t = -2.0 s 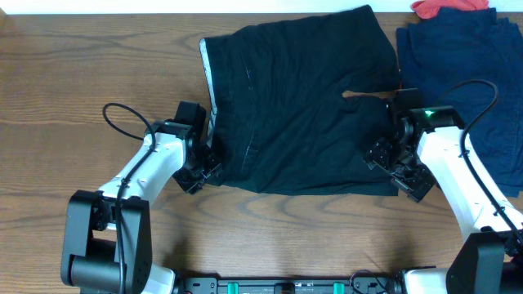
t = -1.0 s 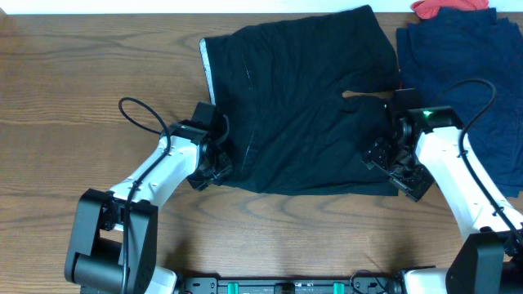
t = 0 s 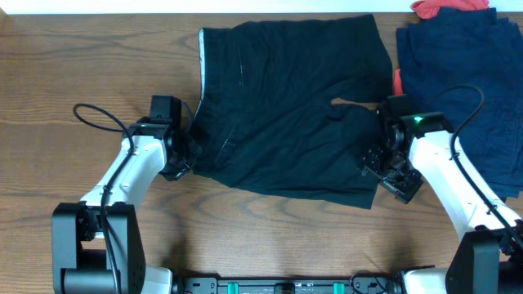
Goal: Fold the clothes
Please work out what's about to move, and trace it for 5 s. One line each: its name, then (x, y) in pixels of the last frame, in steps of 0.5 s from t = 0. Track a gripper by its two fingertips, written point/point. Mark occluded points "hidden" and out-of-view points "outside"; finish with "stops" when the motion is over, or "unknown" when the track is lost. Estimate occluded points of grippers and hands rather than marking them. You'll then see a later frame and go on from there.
black shorts: (290, 109) (290, 109) (288, 109) (287, 109) (281, 106) (285, 114) (291, 117) (282, 118) (271, 117) (269, 113) (269, 112)
robot's left gripper: (191, 163)/(192, 162) (191, 163)/(191, 162) (190, 168)/(191, 167) (190, 169)/(191, 169) (171, 150)/(171, 150) (164, 161)/(165, 160) (164, 170)/(165, 170) (162, 151)/(163, 151) (161, 121)/(162, 120) (143, 126)/(168, 102) (145, 142)/(175, 120)
robot's right gripper: (365, 175)/(395, 197) (345, 198)/(373, 219) (344, 194)/(367, 212) (362, 198)/(362, 198) (372, 178)/(372, 178) (404, 148)/(404, 148) (402, 96)/(402, 96) (358, 65)/(358, 65) (338, 62)/(338, 62) (328, 44)/(356, 47) (328, 49)/(364, 45)

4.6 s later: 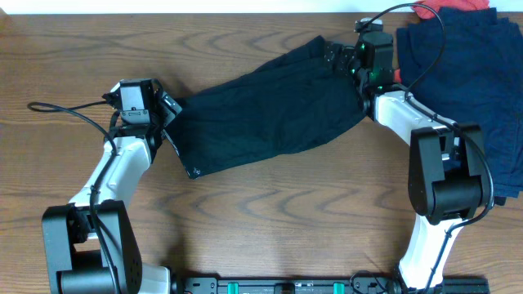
black shorts: (269, 112) (269, 112) (269, 112) (269, 114) (267, 120) (264, 126) stops
robot's left gripper: (140, 126)/(167, 101) (148, 150)/(178, 128) (142, 152)/(175, 130) (143, 155)/(176, 134) (143, 154)/(177, 135) (146, 151)/(181, 137) (147, 152)/(182, 138) (147, 152)/(182, 138) (147, 152)/(182, 138) (139, 154)/(172, 136) (145, 156)/(177, 140)
robot's right gripper: (327, 43)/(361, 47) (328, 56)/(364, 48) (327, 80)/(356, 68) (333, 96)/(341, 93) (336, 124)/(340, 124) (320, 125)/(331, 123) (312, 99)/(324, 97) (304, 61)/(321, 57) (310, 51)/(346, 43) (314, 100)/(345, 93) (322, 114)/(332, 111)

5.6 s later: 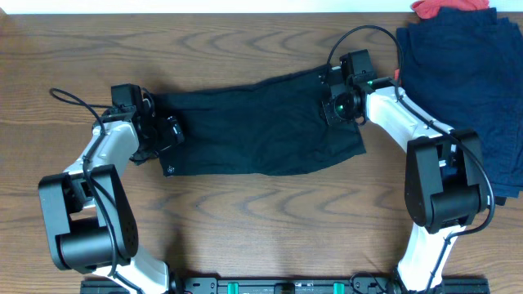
black shorts: (262, 127) (262, 128) (261, 129) (238, 132) (229, 127) (240, 123) (258, 120) (270, 123) (272, 125) stops
robot's left gripper: (153, 151)/(183, 136) (166, 141)/(179, 135) (170, 151)/(171, 150) (142, 139)/(144, 138) (150, 112)/(152, 111) (182, 100)/(184, 99) (227, 85)/(228, 85) (267, 97)/(268, 97) (284, 102)/(286, 102) (277, 107)/(310, 102) (230, 92)/(268, 86)
robot's right gripper: (322, 114)/(331, 112) (322, 114)/(331, 112) (319, 116)/(326, 114) (306, 113)/(309, 112) (308, 117)/(309, 117) (309, 122)/(309, 122) (308, 122)/(308, 122) (308, 122)/(308, 122) (308, 121)/(308, 121) (303, 121)/(306, 120) (316, 105)/(333, 106)

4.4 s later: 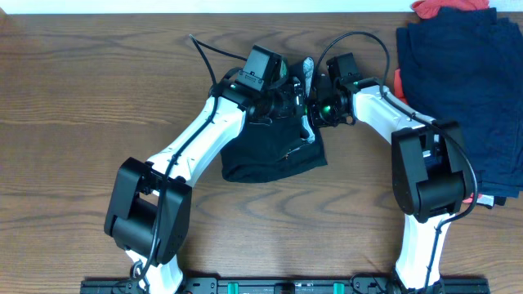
black shorts: (272, 126) (272, 127) (273, 127) (273, 128) (274, 128) (274, 128) (274, 128) (275, 126) (276, 123) (264, 87) (198, 67)
robot's left gripper: (280, 107)/(311, 102) (240, 90)/(277, 84) (212, 95)/(251, 90) (209, 96)/(248, 91) (209, 101)/(248, 98) (228, 119)/(265, 127) (264, 133)/(294, 152) (264, 141)/(286, 169) (275, 147)/(277, 150) (247, 105)/(248, 105) (187, 91)/(188, 92)
robot's right gripper: (304, 121)/(307, 120) (311, 116)/(325, 116) (305, 101)/(324, 100) (303, 125)/(319, 123) (305, 118)/(326, 115) (330, 76)/(358, 75) (352, 72)/(382, 75) stops

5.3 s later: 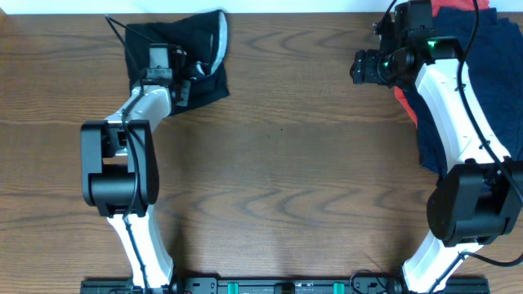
black shorts: (176, 63) (154, 63) stops
robot's left gripper: (167, 89)/(168, 89) (146, 90)/(149, 91) (132, 83)/(145, 88) (125, 87)/(150, 97) (99, 78)/(145, 79) (108, 77)/(155, 74) stops
robot's right gripper: (352, 71)/(382, 74) (352, 70)/(382, 73) (352, 70)/(382, 73) (352, 70)/(382, 73) (347, 69)/(385, 69) (365, 32)/(417, 21) (367, 45)/(420, 33) (379, 39)/(434, 28) (384, 114)/(435, 107) (376, 157)/(423, 150) (375, 165)/(421, 158)

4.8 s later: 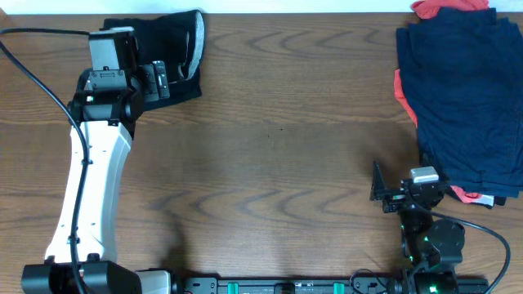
robot's left gripper: (109, 78)/(155, 74) (109, 78)/(155, 74) (109, 78)/(155, 74) (109, 78)/(155, 74) (111, 88)/(158, 83) (128, 147)/(172, 141) (128, 169)/(170, 160) (121, 168)/(165, 159) (129, 171)/(172, 164) stops

